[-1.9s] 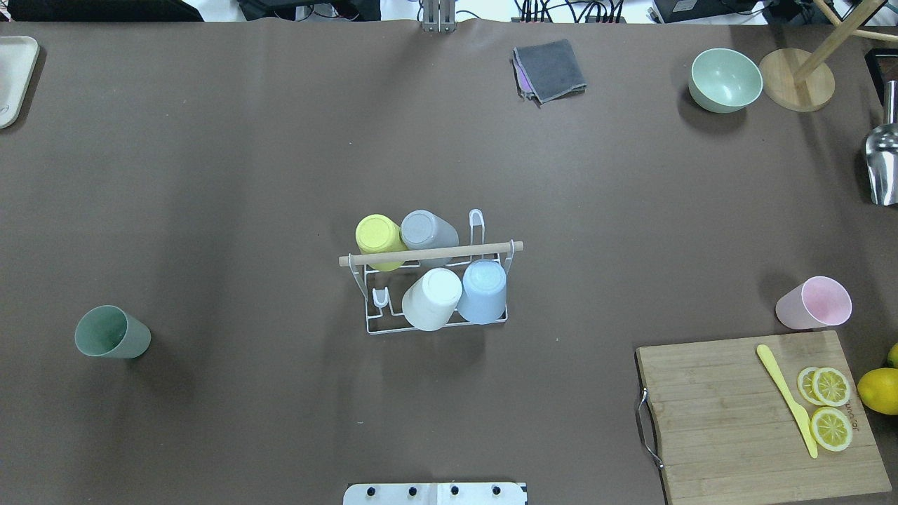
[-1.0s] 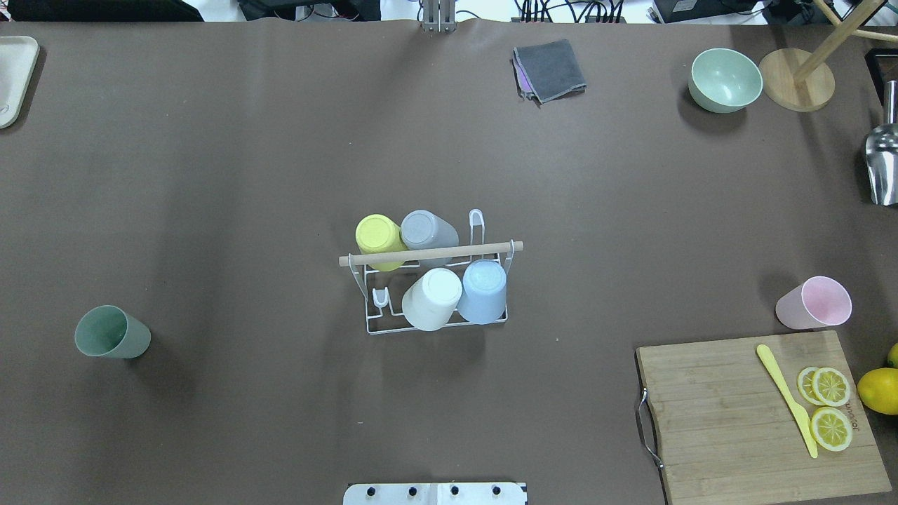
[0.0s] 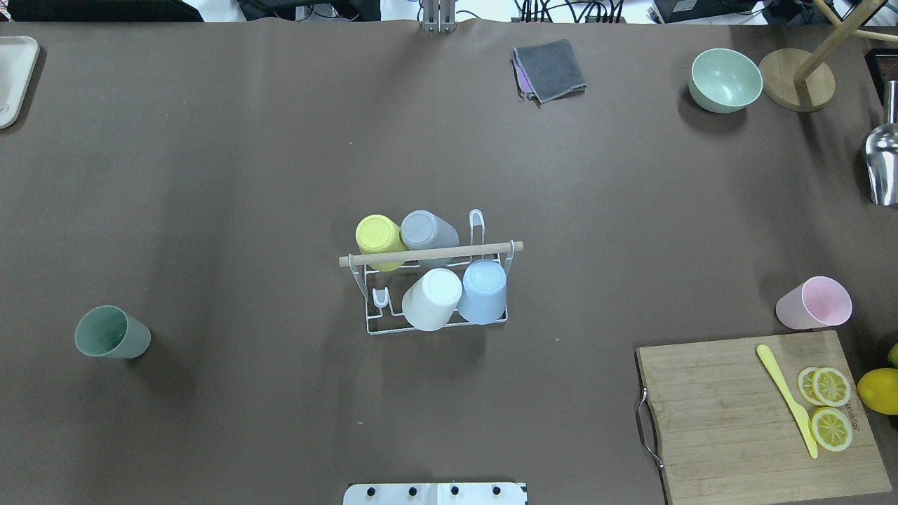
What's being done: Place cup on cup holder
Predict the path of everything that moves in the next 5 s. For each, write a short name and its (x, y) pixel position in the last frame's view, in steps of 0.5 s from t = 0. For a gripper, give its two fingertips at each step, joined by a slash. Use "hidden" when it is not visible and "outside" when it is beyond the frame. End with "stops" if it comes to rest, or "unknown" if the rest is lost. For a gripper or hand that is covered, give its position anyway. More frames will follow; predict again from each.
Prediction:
robot's left gripper: outside outside outside outside outside outside/(51, 166) (25, 188)/(83, 193) (61, 210)/(118, 211) (77, 224)/(132, 228) (91, 254)/(144, 259) (104, 287)/(156, 293)
robot's right gripper: outside (850, 187)/outside (798, 189)/(852, 193) (776, 221)/(827, 226) (774, 239)/(825, 241) (770, 252)/(821, 253) (777, 261)/(828, 262) (779, 277)/(831, 278) (780, 296)/(832, 296) (779, 317)/(830, 316) (785, 324)/(832, 323)

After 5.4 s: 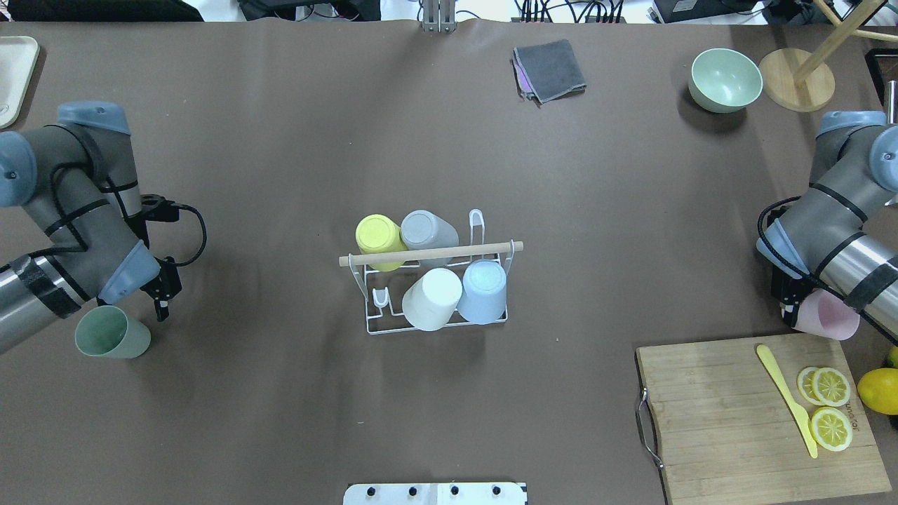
green cup: (112, 332) (115, 337) (117, 340) (118, 344) (117, 349) (116, 353) (92, 329) (70, 307) hidden (101, 171) (136, 134)
pink cup: (822, 313) (824, 300) (820, 278) (801, 242) (773, 218) (750, 195) (746, 157) (743, 121) (742, 119) (718, 125) (682, 127)
robot's left gripper: (110, 313)/(162, 318) (107, 333)/(159, 337) (110, 347)/(163, 349) (107, 350)/(160, 351) (103, 357)/(154, 358) (108, 366)/(150, 363) (102, 351)/(146, 348) (65, 303)/(109, 311) (55, 225)/(94, 245) (109, 155)/(139, 183) (147, 117)/(173, 150)
robot's right gripper: (790, 324)/(830, 324) (791, 317)/(831, 317) (790, 290)/(829, 290) (764, 248)/(796, 250) (727, 216)/(752, 220) (717, 198)/(734, 205) (699, 163)/(702, 177) (726, 112)/(703, 131) (733, 115)/(703, 123) (706, 130)/(676, 127) (675, 137)/(643, 125)

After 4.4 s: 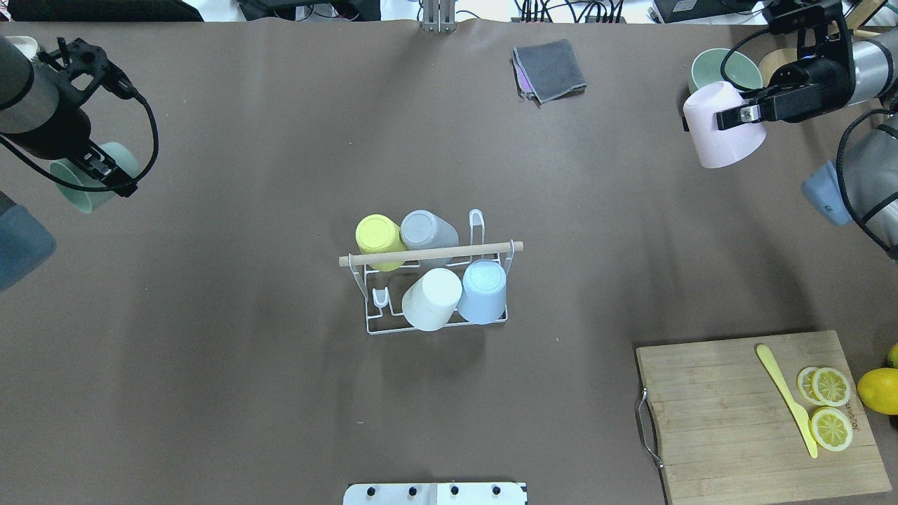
green cup: (95, 177) (130, 140) (165, 105) (240, 130) (305, 202) (327, 245) (332, 265) (339, 284) (351, 288) (347, 275) (334, 250)
pink cup: (724, 125) (688, 126) (653, 129) (621, 142) (592, 150) (561, 163) (527, 179) (494, 197) (476, 220) (472, 223) (476, 228)
robot's left gripper: (98, 165)/(130, 192) (142, 122)/(168, 156) (173, 88)/(204, 120) (245, 96)/(281, 128) (311, 174)/(350, 201) (319, 237)/(362, 263) (318, 252)/(364, 277) (333, 260)/(376, 286) (349, 263)/(389, 292) (345, 252)/(384, 280) (331, 225)/(373, 252)
robot's right gripper: (713, 126)/(682, 126) (681, 138)/(649, 128) (647, 142)/(613, 124) (616, 158)/(584, 131) (592, 175)/(562, 143) (558, 174)/(530, 138) (525, 188)/(497, 151) (491, 222)/(463, 187) (475, 244)/(447, 209) stops

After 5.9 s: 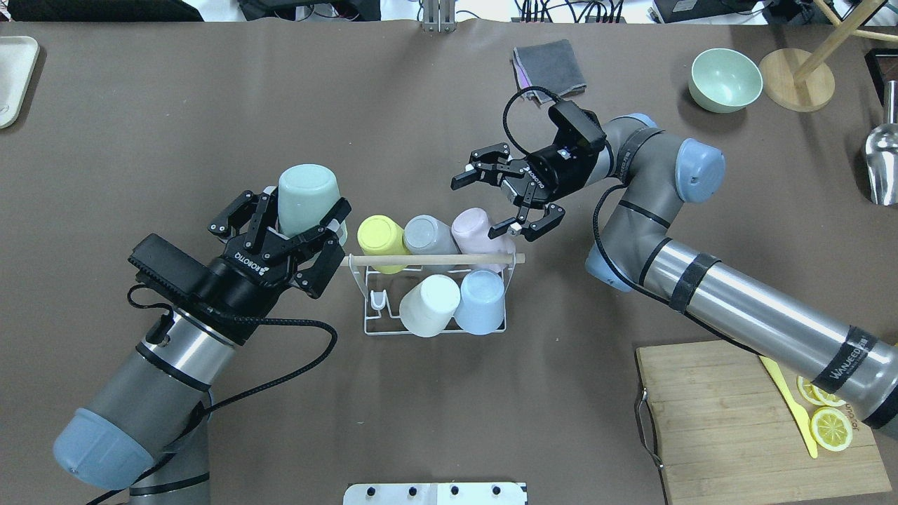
green cup: (309, 203) (335, 234) (361, 266) (368, 270) (367, 266) (371, 270) (373, 272) (374, 274) (379, 275) (378, 275) (379, 287)
robot's left gripper: (302, 179)/(346, 203) (331, 222)/(373, 248) (365, 254)/(404, 283) (363, 244)/(403, 273) (360, 240)/(400, 270) (367, 246)/(405, 275) (368, 248)/(406, 278) (369, 250)/(407, 279) (373, 251)/(411, 280) (373, 251)/(410, 280) (363, 251)/(409, 286)
robot's right gripper: (488, 233)/(455, 187) (525, 196)/(493, 153) (580, 198)/(547, 166) (621, 200)/(588, 179) (642, 181)/(622, 180) (673, 196)/(672, 210) (701, 224)/(724, 244) (767, 245)/(806, 246) (820, 237)/(859, 228) (847, 221)/(888, 210) (869, 222)/outside

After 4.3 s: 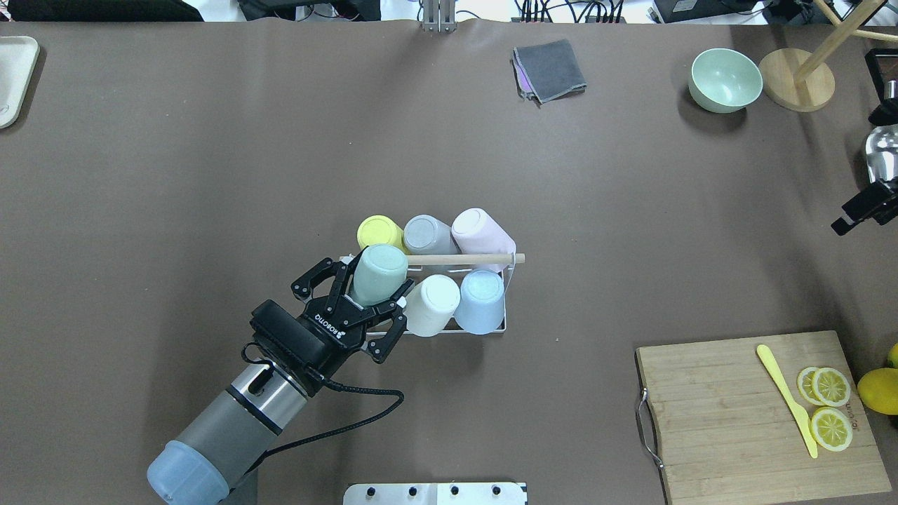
green cup: (379, 275) (378, 278) (380, 296) stops
robot's left gripper: (373, 251)/(411, 280) (371, 251)/(408, 279) (358, 251)/(408, 291) (349, 218)/(405, 260) (327, 108)/(386, 161) outside/(289, 48) (122, 42)/(178, 82) (6, 116)/(67, 138) outside outside outside
robot's right gripper: (836, 230)/(875, 219) (860, 217)/outside (878, 229)/outside (893, 232)/outside outside outside outside outside outside outside outside

